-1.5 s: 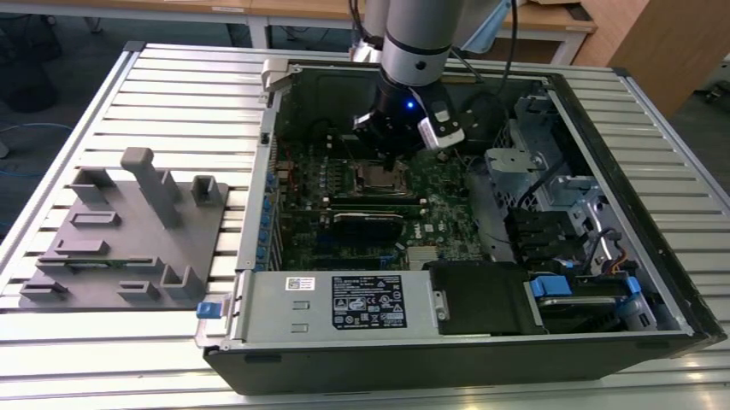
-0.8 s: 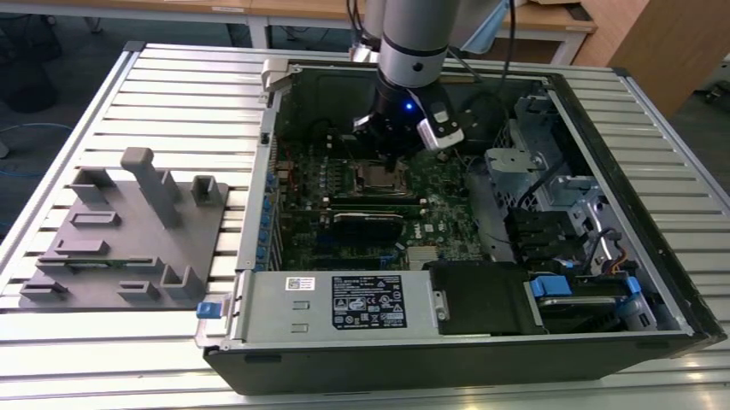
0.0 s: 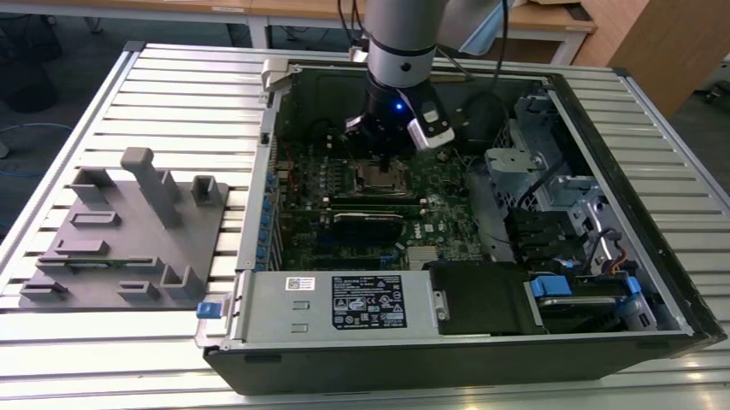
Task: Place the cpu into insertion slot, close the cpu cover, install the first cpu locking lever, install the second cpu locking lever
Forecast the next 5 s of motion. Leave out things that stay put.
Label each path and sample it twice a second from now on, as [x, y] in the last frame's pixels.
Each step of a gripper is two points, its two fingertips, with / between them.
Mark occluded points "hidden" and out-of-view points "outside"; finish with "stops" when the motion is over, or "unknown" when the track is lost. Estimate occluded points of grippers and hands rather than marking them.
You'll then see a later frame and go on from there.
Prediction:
gripper: [386, 170]/[385, 170] [384, 170]/[384, 170] [384, 170]/[383, 170] [382, 170]/[382, 170] [377, 170]/[377, 170] [373, 170]/[372, 170] [369, 171]/[369, 171] stops

